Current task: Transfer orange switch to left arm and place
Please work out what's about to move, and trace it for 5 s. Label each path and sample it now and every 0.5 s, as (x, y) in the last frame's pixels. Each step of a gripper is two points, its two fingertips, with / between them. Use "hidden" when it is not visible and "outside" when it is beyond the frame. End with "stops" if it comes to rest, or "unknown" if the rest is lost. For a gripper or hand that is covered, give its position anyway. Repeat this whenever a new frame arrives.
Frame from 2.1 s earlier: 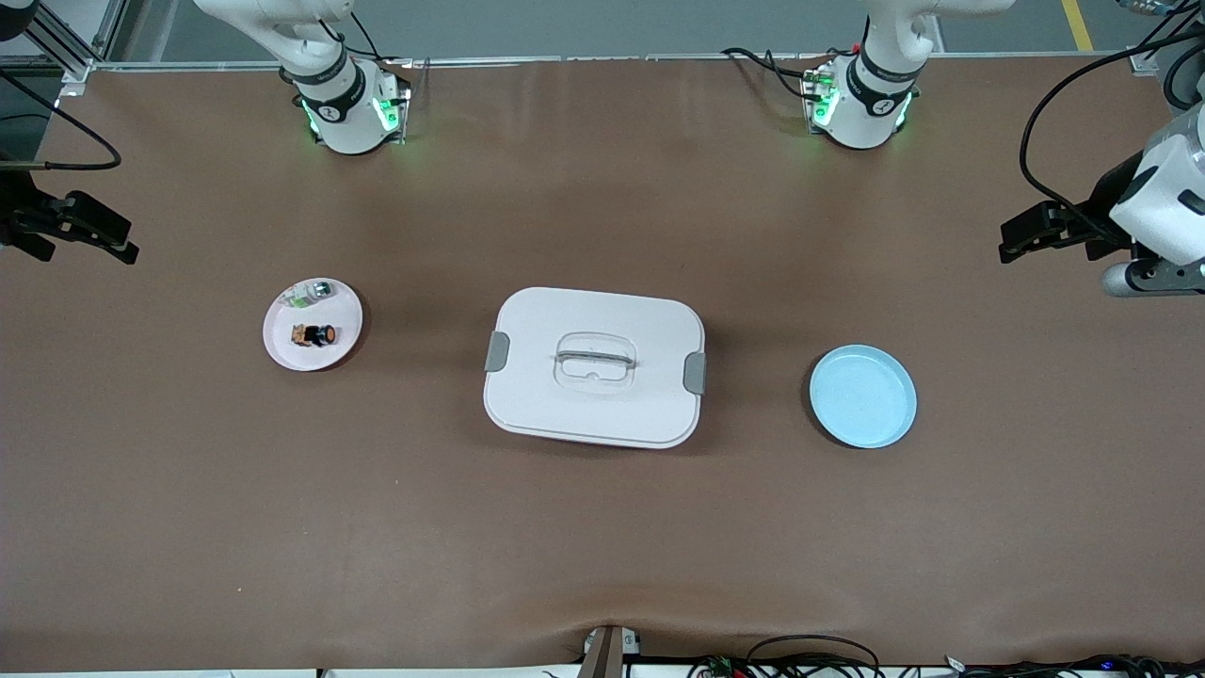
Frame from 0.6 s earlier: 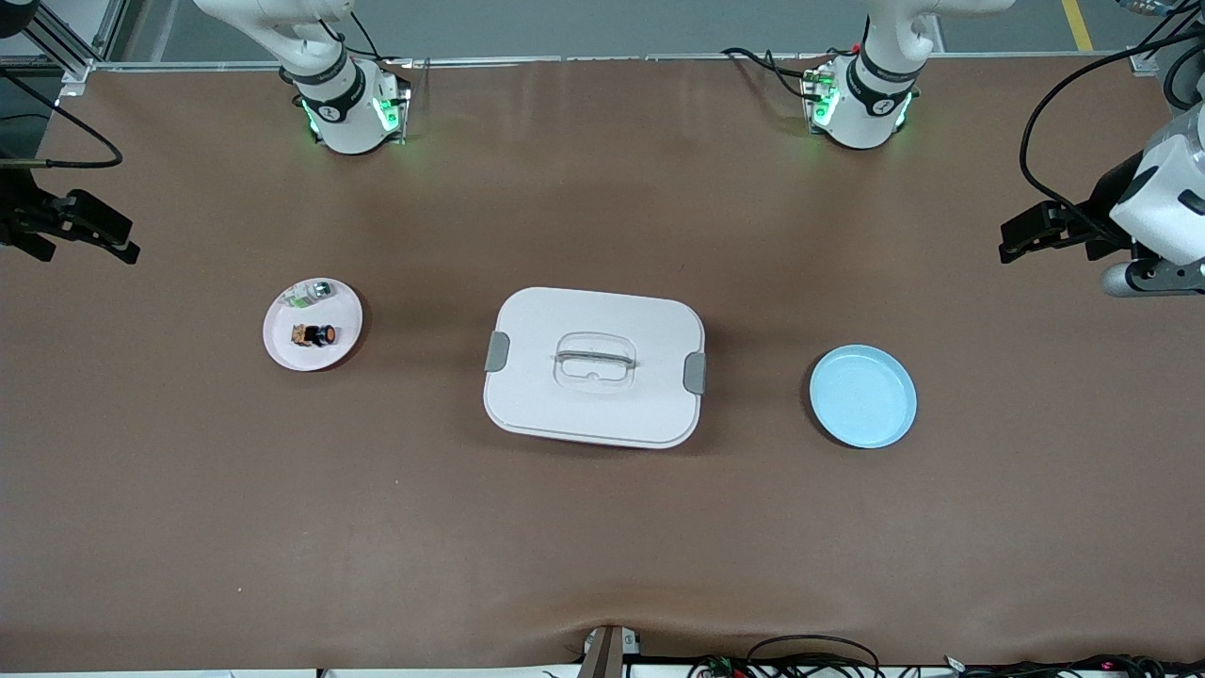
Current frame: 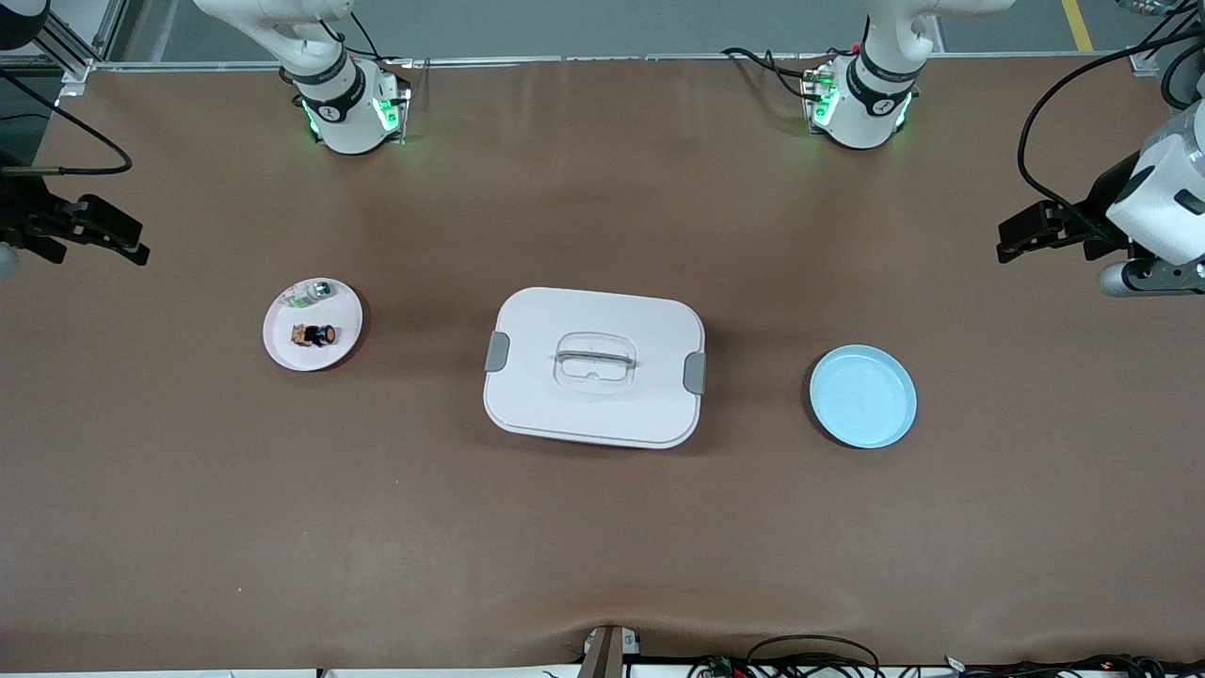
robot's right gripper: (67, 257)/(143, 258) (118, 271)/(187, 272) (184, 304)/(242, 307) (221, 321)/(274, 323) (247, 337)/(296, 339) (262, 336)/(310, 337) (273, 334)/(319, 335) (282, 334)/(328, 334) (287, 337)/(333, 337) stops

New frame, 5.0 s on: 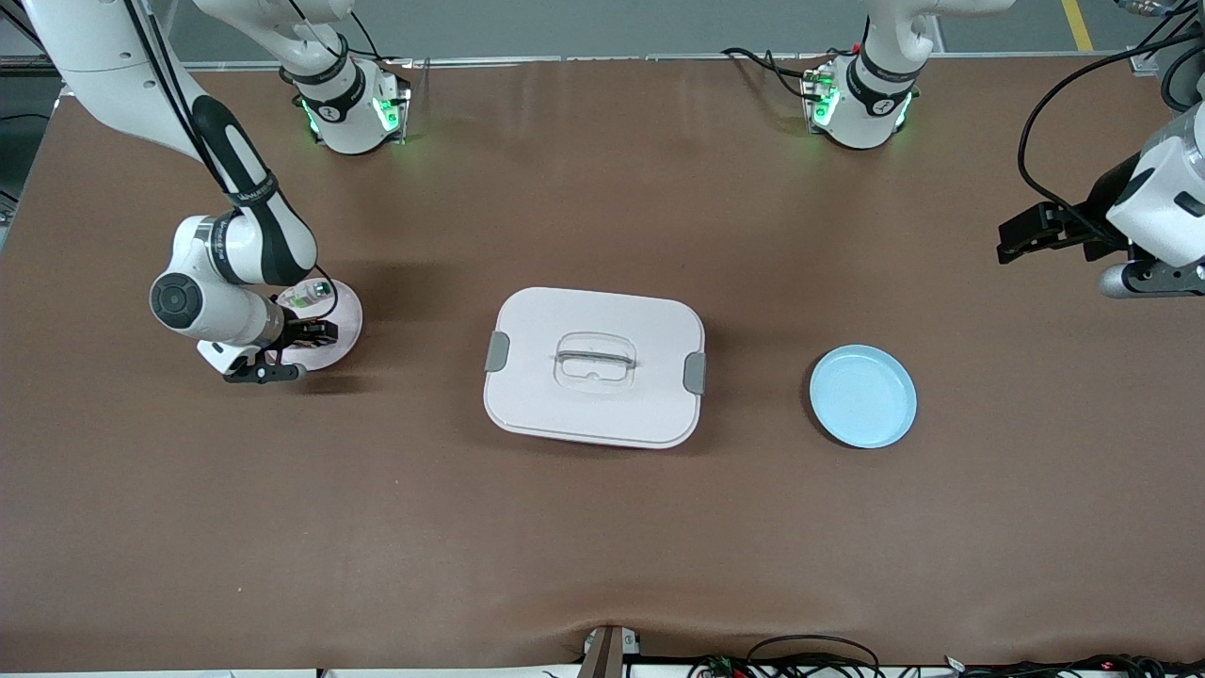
orange and black switch: (314, 335) (310, 328) (317, 317) (347, 305) (393, 289) (442, 270) (491, 250) (549, 232) (593, 238) (629, 252) (635, 256)
robot's left gripper: (1004, 256)/(1083, 254) (1003, 256)/(1083, 254) (1004, 256)/(1084, 254) (1000, 259)/(1080, 256) (992, 265)/(1070, 263) (959, 255)/(1029, 260) (885, 228)/(944, 247) (806, 217)/(858, 243) (713, 209)/(769, 231) (674, 227)/(730, 246) (639, 235)/(694, 252)
robot's right gripper: (296, 340)/(330, 338) (286, 337)/(322, 335) (298, 321)/(334, 319) (331, 305)/(364, 307) (379, 290)/(406, 298) (415, 279)/(439, 294) (485, 250)/(512, 273) (549, 224)/(574, 254) (593, 232)/(615, 268) (631, 247)/(648, 285) (649, 246)/(663, 287)

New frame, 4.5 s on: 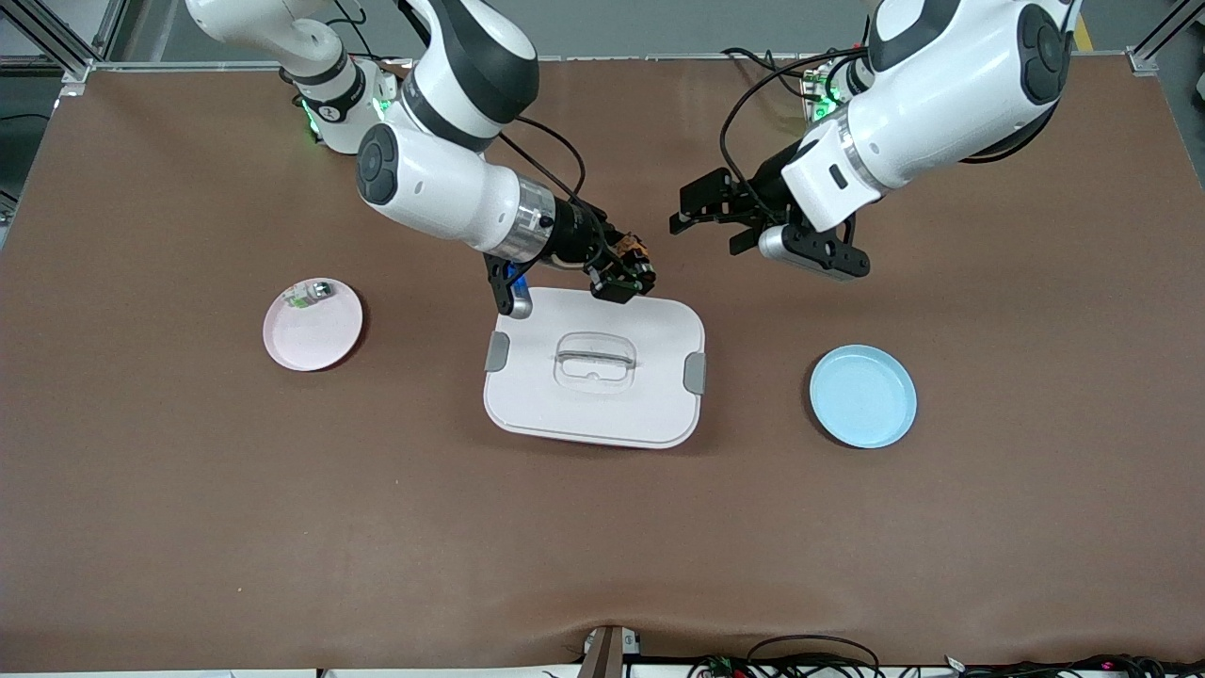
orange and black switch: (631, 252) (635, 256) (640, 260) (639, 261) (642, 260) (648, 258) (658, 262) (735, 304) (818, 326) (854, 342) (857, 355)
robot's left gripper: (673, 227)/(728, 246) (638, 236)/(692, 253) (631, 237)/(685, 253) (637, 260)/(686, 274) (626, 266)/(667, 277) (630, 269)/(650, 275) (637, 273)/(658, 279) (715, 307)/(736, 311) (811, 317)/(832, 328) (862, 333)/(880, 349) (875, 343)/(888, 361)
robot's right gripper: (632, 248)/(650, 286) (649, 246)/(663, 287) (646, 250)/(659, 291) (644, 252)/(657, 294) (649, 248)/(662, 290) (653, 247)/(666, 289) (656, 247)/(670, 291) (647, 242)/(664, 298) (541, 228)/(575, 275) (432, 240)/(482, 268) (370, 262)/(430, 275)

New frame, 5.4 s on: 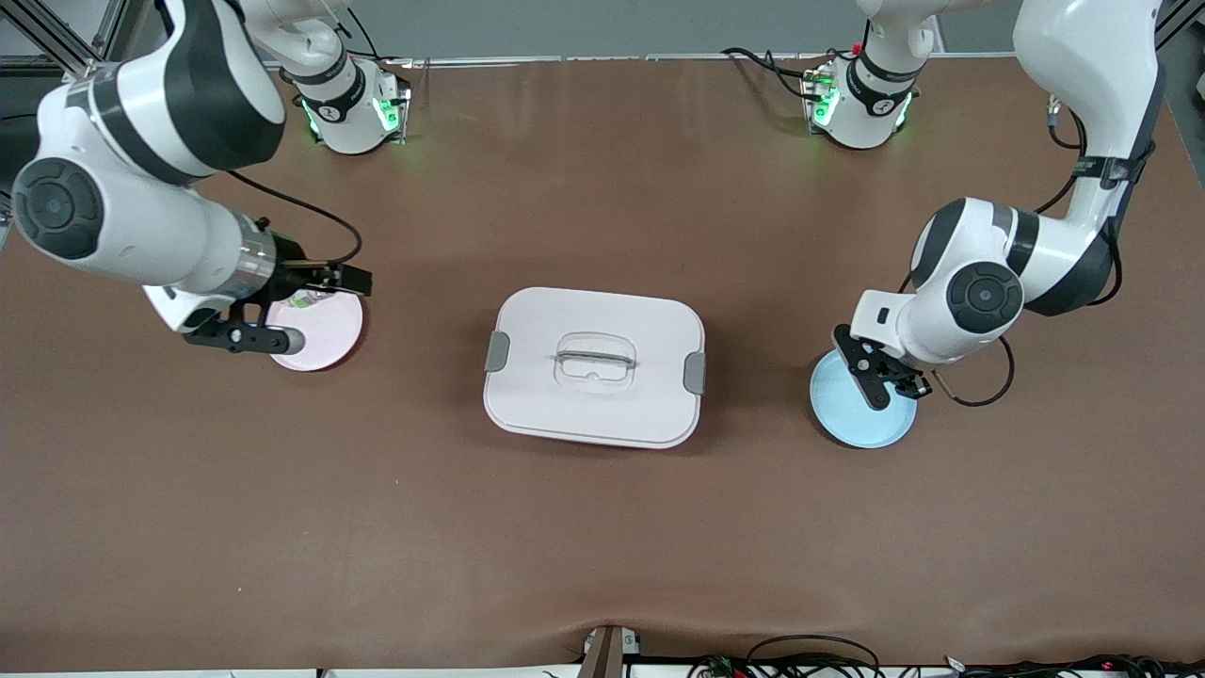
orange and black switch: (859, 365) (860, 379) (860, 388) stops
robot's left gripper: (876, 356)/(886, 374) (879, 371)/(886, 390) (866, 385)/(870, 403) (857, 385)/(861, 406) (858, 374)/(873, 422) (878, 362)/(914, 413) (922, 374)/(981, 417) (959, 352)/(1031, 375) (1002, 285)/(1081, 286) (1042, 259)/(1122, 254) (1047, 238)/(1129, 233)
robot's right gripper: (303, 283)/(364, 288) (244, 301)/(305, 301) (207, 306)/(269, 308) (168, 278)/(234, 279) (123, 250)/(190, 253) (100, 237)/(170, 241) (70, 225)/(142, 230) (61, 221)/(134, 226) (69, 210)/(140, 215) (49, 206)/(122, 213) (44, 206)/(117, 212)

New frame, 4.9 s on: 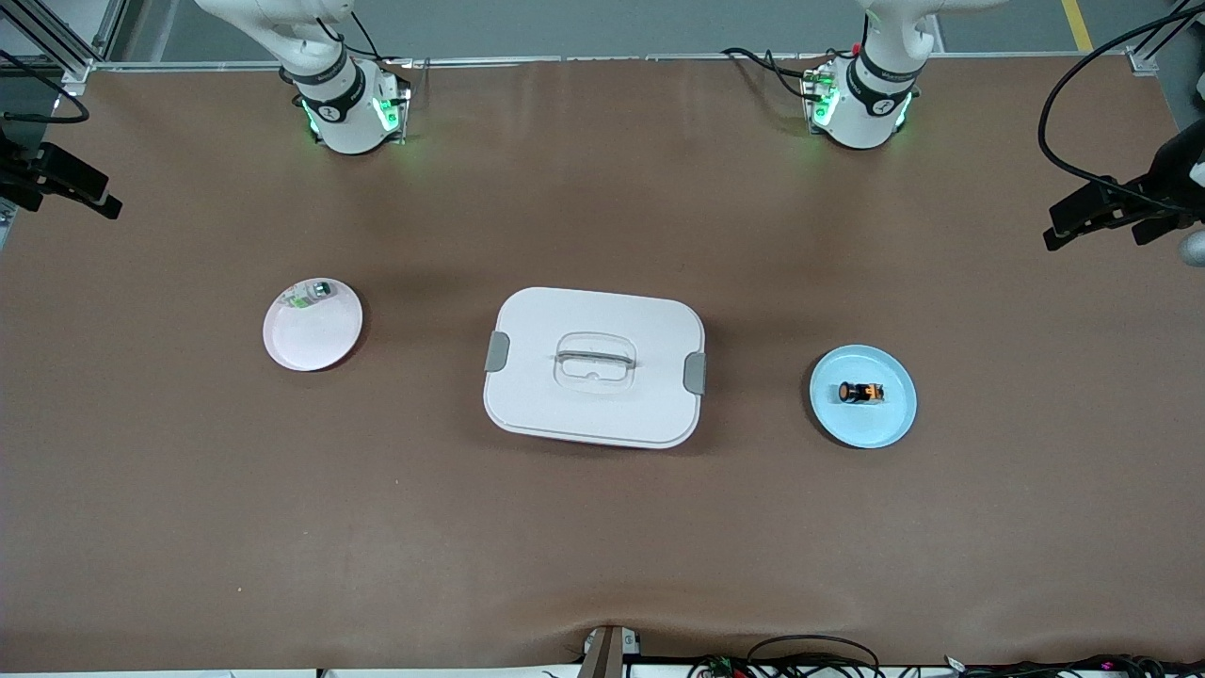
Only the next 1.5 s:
robot's left gripper: (1050, 243)/(1132, 238) (1044, 235)/(1125, 230) (1027, 221)/(1109, 218) (1029, 211)/(1111, 208)

